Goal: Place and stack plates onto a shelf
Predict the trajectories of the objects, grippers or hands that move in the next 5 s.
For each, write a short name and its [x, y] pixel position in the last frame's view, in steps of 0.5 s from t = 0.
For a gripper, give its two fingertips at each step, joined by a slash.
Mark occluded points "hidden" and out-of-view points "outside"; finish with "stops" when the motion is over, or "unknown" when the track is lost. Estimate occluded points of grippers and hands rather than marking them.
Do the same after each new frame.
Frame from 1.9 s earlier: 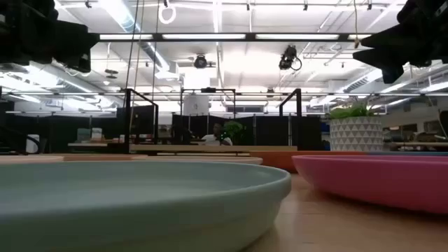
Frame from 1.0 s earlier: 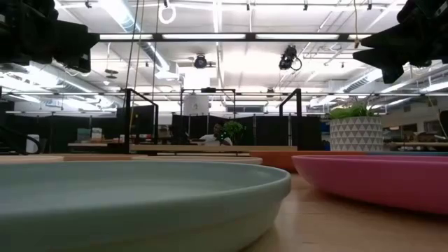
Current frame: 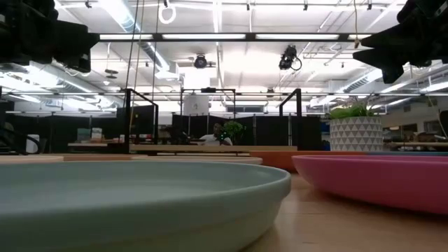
dark orange plate: [305, 162] [305, 162] [305, 162] [305, 162] [305, 162] [305, 162] [305, 162] [301, 162] [291, 145] [262, 113] [248, 109]
robot's left gripper: [98, 38]/[87, 31] [98, 36]/[87, 28] [99, 22]/[88, 10] [99, 16]/[89, 7] [101, 4]/outside [110, 19]/[107, 11] [107, 9]/[103, 1] [108, 11]/[104, 3] [108, 11]/[104, 3] [108, 11]/[104, 2] [111, 23]/[107, 14]
robot's right gripper: [360, 45]/[353, 56] [360, 45]/[353, 56] [360, 24]/[352, 37] outside/[364, 7] [354, 61]/[345, 69] [359, 118]/[346, 118] [352, 150]/[337, 145] [333, 166]/[326, 163] [320, 145]/[319, 145] [274, 85]/[274, 85] [260, 110]/[260, 110]

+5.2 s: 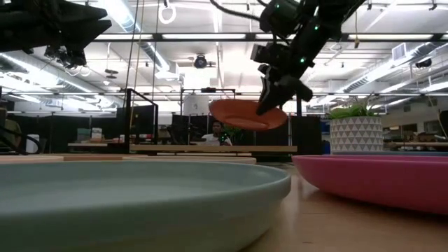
dark orange plate: [249, 115] [249, 131] [250, 137] stops
blue plate: [395, 158] [395, 158] [395, 158] [395, 158] [395, 158] [395, 158] [395, 158] [352, 130] [305, 99] [262, 79] [242, 93]
robot's left gripper: [112, 23]/[107, 14] [113, 29]/[109, 21] [113, 26]/[107, 18] [120, 36]/[115, 30] [120, 36]/[114, 29] [104, 15]/[93, 8] [111, 17]/[102, 12] [112, 18]/[102, 13] [112, 3]/outside [130, 35]/[124, 26] [134, 46]/[127, 35]
robot's right gripper: [257, 113]/[257, 113] [259, 116]/[258, 113] [261, 108]/[259, 106] [246, 136]/[244, 130] [247, 128]/[245, 122] [331, 129]/[329, 128] [387, 162]/[384, 157] [399, 155]/[399, 155] [363, 78]/[363, 79] [278, 69]/[277, 69] [258, 98]/[258, 98]

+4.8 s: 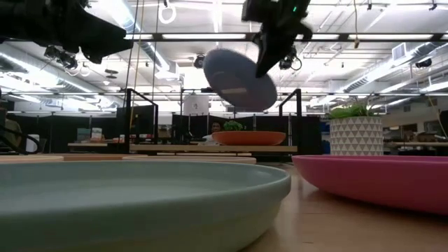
blue plate: [240, 80] [245, 118] [246, 124] [247, 130] [248, 134] stops
beige plate: [190, 165] [190, 165] [190, 165] [190, 165] [190, 165] [190, 165] [190, 165] [190, 165] [190, 165] [195, 144] [203, 109]
robot's left gripper: [134, 44]/[127, 34] [133, 51]/[127, 38] [127, 53]/[113, 45] [126, 88]/[109, 79] [125, 112]/[102, 106] [144, 82]/[118, 77] [159, 52]/[129, 47] [101, 114]/[71, 105] [132, 139]/[105, 141] [138, 174]/[132, 176] [185, 97]/[185, 97]
robot's right gripper: [258, 78]/[258, 78] [262, 118]/[262, 118] [259, 100]/[256, 97] [245, 94]/[244, 95] [244, 84]/[245, 85] [223, 54]/[225, 59] [235, 22]/[236, 32] [247, 48]/[247, 54] [250, 64]/[249, 68] [254, 73]/[252, 76] [270, 75]/[270, 78]

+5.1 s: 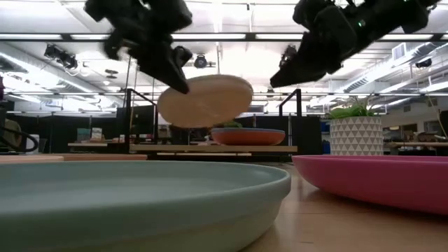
beige plate: [205, 102] [195, 114] [185, 127] [175, 140] [172, 139] [169, 142] [169, 142] [169, 143] [169, 142] [170, 142] [174, 140]
robot's left gripper: [190, 93]/[190, 93] [185, 121]/[185, 121] [179, 134]/[179, 134] [178, 138]/[178, 139] [164, 136]/[163, 136] [171, 122]/[172, 127] [179, 128]/[178, 126] [177, 133]/[175, 139] [171, 144]/[169, 153] [171, 142]/[169, 148] [171, 139]/[169, 145]
robot's right gripper: [272, 82]/[272, 85] [273, 87]/[273, 90] [273, 86]/[273, 89] [273, 85]/[273, 89] [280, 98]/[279, 99] [281, 93]/[279, 95] [281, 102]/[278, 103] [276, 95]/[273, 97] stops

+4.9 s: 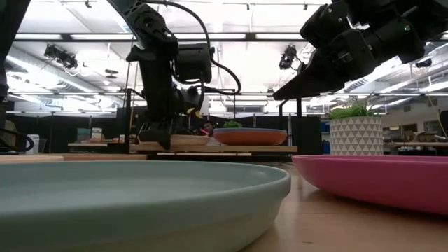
light terracotta plate: [97, 160] [97, 160] [97, 160] [97, 160] [98, 160] [101, 160] [119, 148] [195, 88] [182, 108] [178, 128] [176, 134]
robot's left gripper: [170, 142]/[168, 148] [173, 138]/[172, 143] [172, 124]/[171, 128] [147, 131]/[152, 132] [138, 149]/[144, 152] [135, 160]/[141, 163] [128, 162]/[129, 162] [209, 72]/[209, 71] [196, 104]/[196, 104] [190, 128]/[191, 128] [192, 125]/[196, 126]
robot's right gripper: [277, 95]/[274, 97] [277, 95]/[274, 97] [276, 95]/[273, 97] [286, 109]/[282, 108] [299, 115]/[293, 115] [305, 114]/[297, 114] [312, 115]/[303, 115] [313, 123]/[304, 123] [309, 116]/[300, 116] [313, 111]/[303, 112] [313, 111]/[304, 112]

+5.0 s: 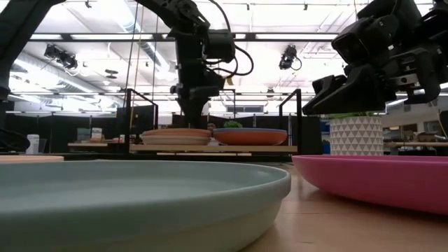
peach plate: [18, 162] [18, 162] [18, 162] [18, 162] [19, 162] [25, 162] [60, 153] [113, 138] [166, 123] [174, 125] [173, 133]
robot's left gripper: [192, 125]/[196, 126] [192, 129]/[197, 132] [197, 101]/[203, 98] [125, 94]/[137, 88] [36, 137]/[53, 139] [9, 171]/[17, 175] [111, 74]/[111, 73] [203, 90]/[204, 90] [184, 109]/[184, 109] [173, 123]/[173, 123] [174, 118]/[173, 120]
robot's right gripper: [313, 111]/[304, 112] [314, 110]/[304, 112] [317, 117]/[307, 118] [318, 117]/[307, 117] [314, 110]/[304, 110] [315, 108]/[304, 108] [314, 105]/[303, 106] [306, 95]/[297, 97] [294, 100]/[290, 101] [293, 101]/[290, 102] [291, 99]/[288, 100]

